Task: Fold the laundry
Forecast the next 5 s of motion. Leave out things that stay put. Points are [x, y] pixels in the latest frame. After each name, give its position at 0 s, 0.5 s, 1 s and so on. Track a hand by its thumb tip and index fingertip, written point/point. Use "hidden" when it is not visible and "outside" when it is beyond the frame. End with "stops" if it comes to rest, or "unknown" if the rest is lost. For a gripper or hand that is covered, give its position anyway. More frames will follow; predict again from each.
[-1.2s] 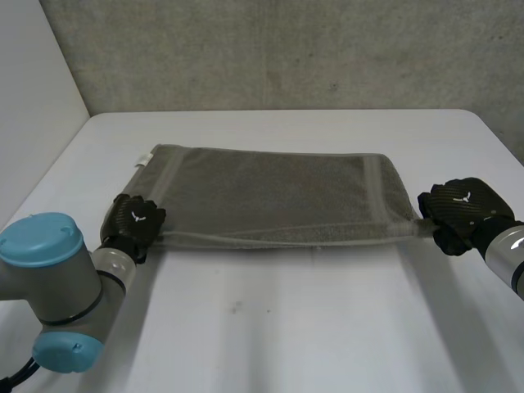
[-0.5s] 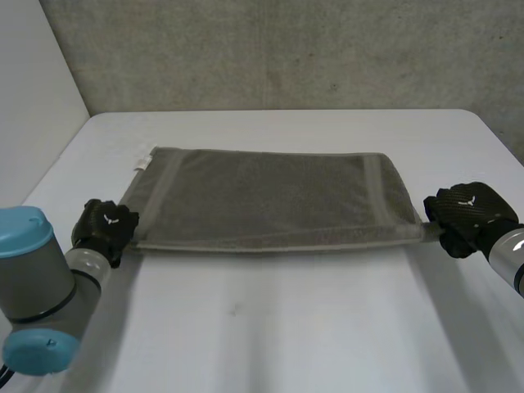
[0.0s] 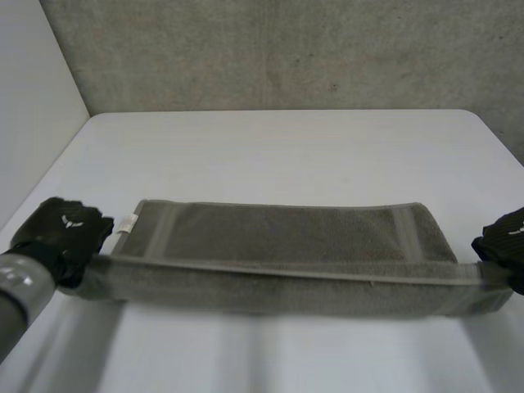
gray towel: [287, 262] [296, 251] [292, 245] [292, 245] [315, 247] [301, 254] [281, 260] [281, 260] [281, 260] [279, 257] [254, 266]
left robot hand: [93, 257]/[109, 227] [156, 201]/[165, 176] [158, 205]/[175, 155] [144, 223]/[156, 144] [140, 228]/[150, 149] [141, 232]/[151, 152] [156, 238]/[169, 158] [206, 257]/[227, 176] [203, 277]/[223, 199] [196, 275]/[215, 195] [181, 245]/[189, 160]
right robot hand: [506, 278]/[481, 253] [458, 231]/[437, 200] [455, 224]/[433, 165] [456, 269]/[435, 210] [508, 260]/[492, 220] [366, 273]/[346, 241] [240, 294]/[213, 256] [357, 286]/[328, 220] [365, 263]/[346, 220] [367, 263]/[352, 227] [294, 274]/[263, 218]

